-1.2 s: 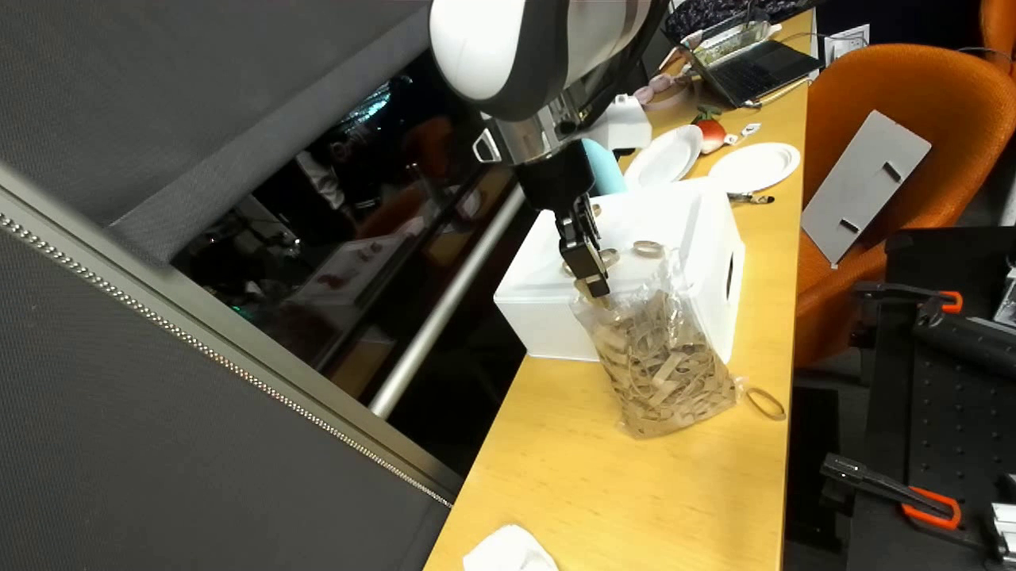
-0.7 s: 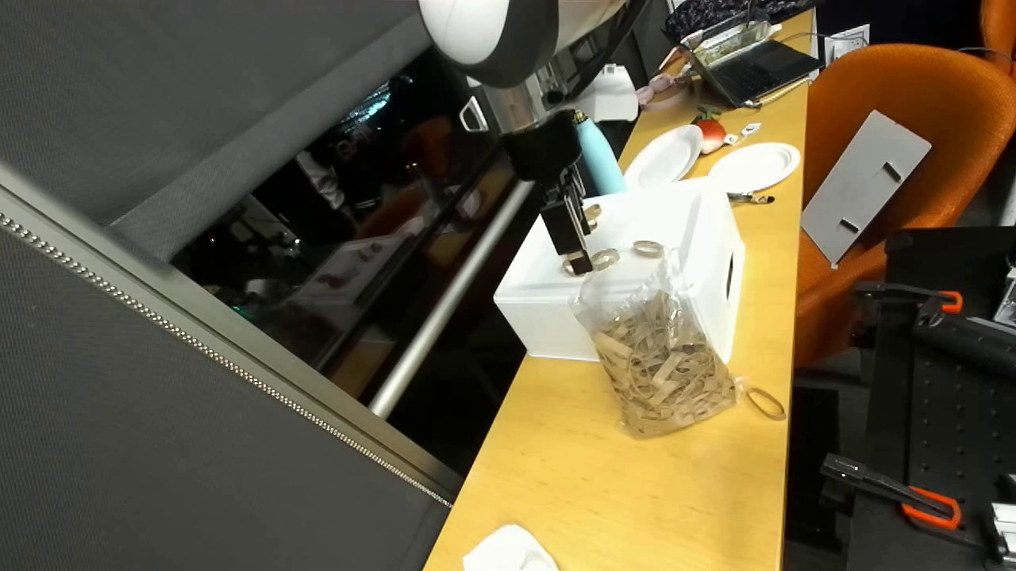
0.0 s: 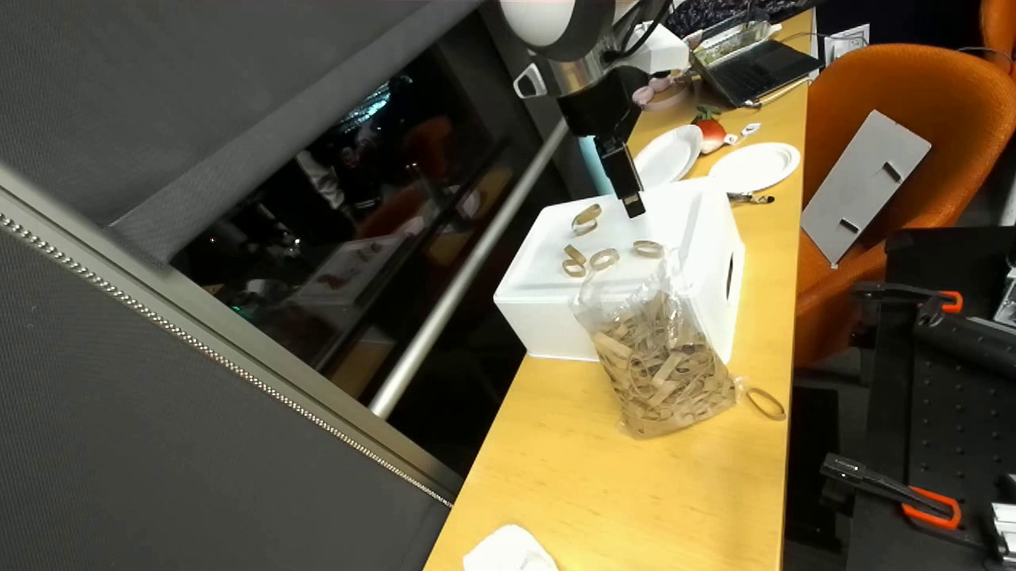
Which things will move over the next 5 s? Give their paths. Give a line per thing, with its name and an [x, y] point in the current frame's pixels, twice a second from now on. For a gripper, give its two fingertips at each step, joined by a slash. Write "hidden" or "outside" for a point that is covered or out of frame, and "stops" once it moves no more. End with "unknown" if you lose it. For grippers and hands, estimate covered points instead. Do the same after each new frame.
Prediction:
gripper: [626, 183]/[637, 213] [650, 164]/[680, 183] [622, 174]/[660, 191] [585, 191]/[623, 209] [561, 211]/[598, 228] [561, 233]/[597, 249] [558, 254]/[594, 269] [563, 261]/[591, 273] [571, 267]/[579, 270] [563, 265]/[563, 266] [574, 249]/[575, 250]

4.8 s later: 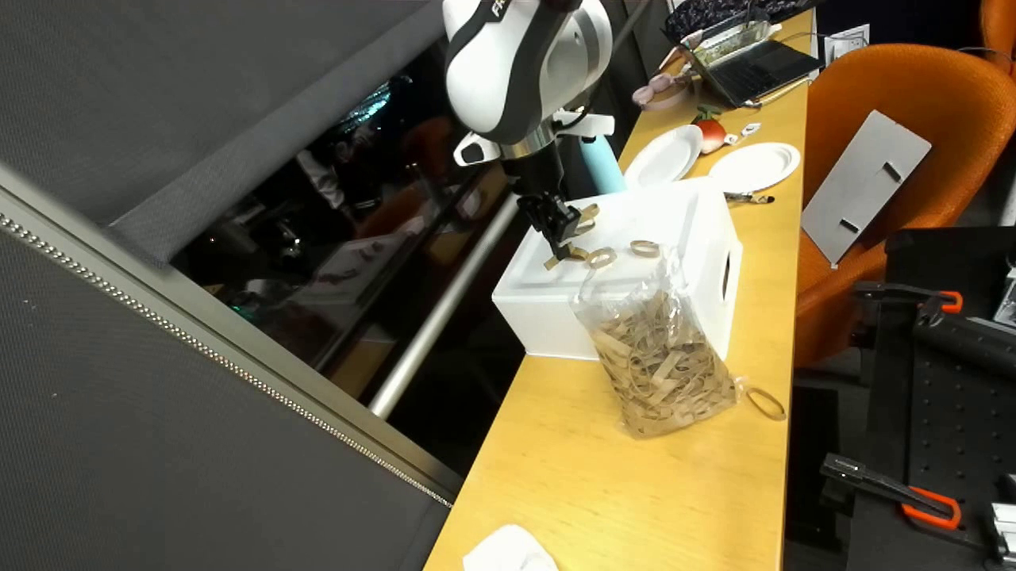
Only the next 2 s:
tan rubber band: [556, 259] [568, 263] [581, 266] [592, 271] [599, 274]
gripper: [563, 255]/[563, 255] [586, 241]/[587, 241] [586, 249]/[586, 250] [601, 264]/[603, 266] [593, 255]/[615, 273]

